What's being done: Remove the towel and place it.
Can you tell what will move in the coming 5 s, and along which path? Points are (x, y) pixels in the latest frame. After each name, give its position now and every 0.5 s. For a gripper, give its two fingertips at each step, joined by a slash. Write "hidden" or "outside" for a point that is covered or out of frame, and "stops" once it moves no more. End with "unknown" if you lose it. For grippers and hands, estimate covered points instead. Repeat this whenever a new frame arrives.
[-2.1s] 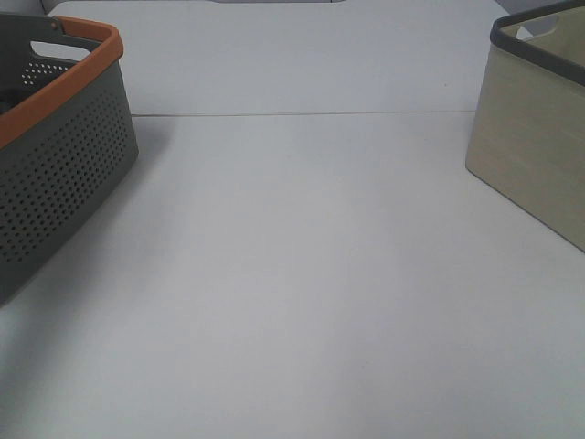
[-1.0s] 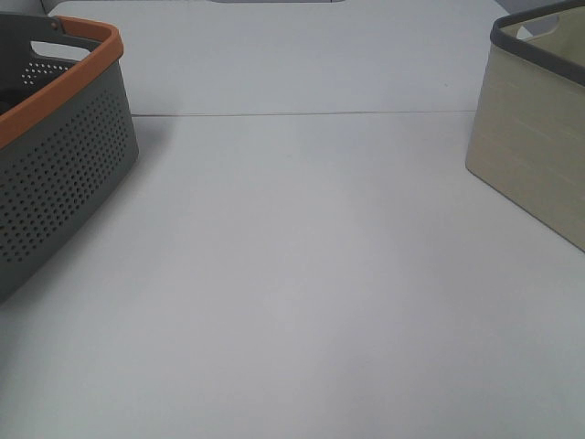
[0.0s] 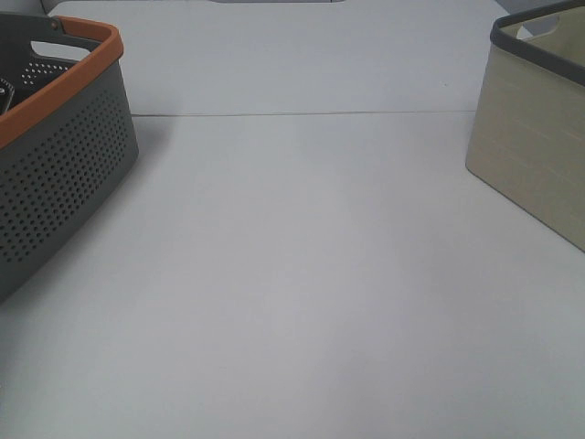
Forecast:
dark navy towel: (9, 99) (9, 99) (9, 99) (9, 99) (9, 99) (7, 95) (13, 75) (20, 54) (126, 66) (239, 81) (315, 92)

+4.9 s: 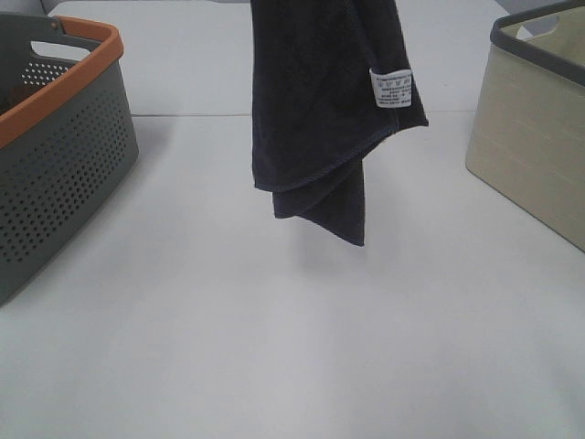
dark navy towel: (322, 91) (296, 93) (331, 102) (312, 98) (322, 108) (309, 110) (302, 123) (306, 115) (309, 115) (311, 121) (314, 126)
right gripper: outside (504, 153)/(578, 113) (443, 130)/(499, 96) (404, 133)/(455, 99) (397, 126)/(444, 95) (391, 128)/(435, 96) (385, 145)/(424, 107) (356, 160)/(405, 118) (350, 171)/(393, 133) (365, 177)/(389, 152) (379, 184)/(384, 171)

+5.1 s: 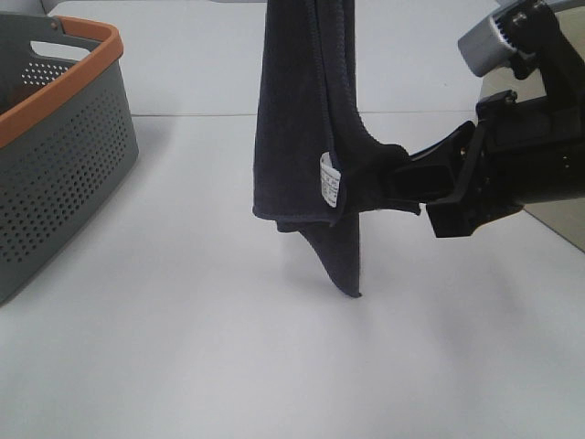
dark navy towel: (314, 128) (337, 118) (359, 108) (347, 106) (317, 85) (297, 64) (298, 130) (299, 185) (297, 218) (295, 251) (296, 270)
left gripper: outside outside outside outside outside outside outside (177, 164)/(183, 161) (149, 228)/(157, 226) (122, 292)/(131, 291) (111, 307)/(128, 314)
right gripper: (383, 186)/(383, 177) outside outside outside outside outside outside (414, 215)/(423, 219) (426, 271)/(435, 274) (437, 327)/(447, 330) (434, 349)/(458, 349)

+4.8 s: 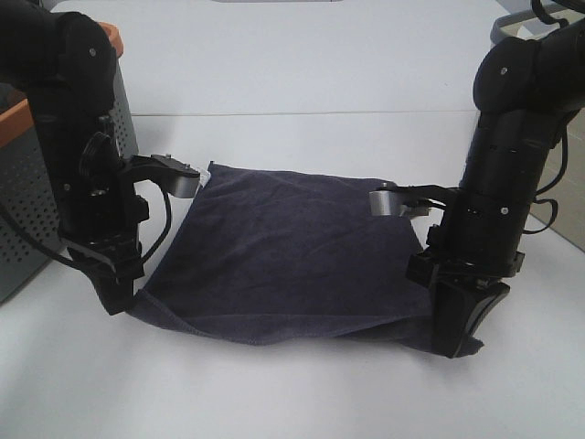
dark navy towel: (294, 262) (299, 280) (303, 291) stops
left gripper: (114, 311)/(123, 310) (107, 302)/(136, 320) (93, 248)/(128, 272) (70, 126)/(89, 136) (53, 37)/(61, 37) outside outside outside outside outside outside
right gripper: (441, 352)/(451, 355) (424, 345)/(469, 339) (414, 341)/(481, 330) outside outside outside outside outside outside outside outside

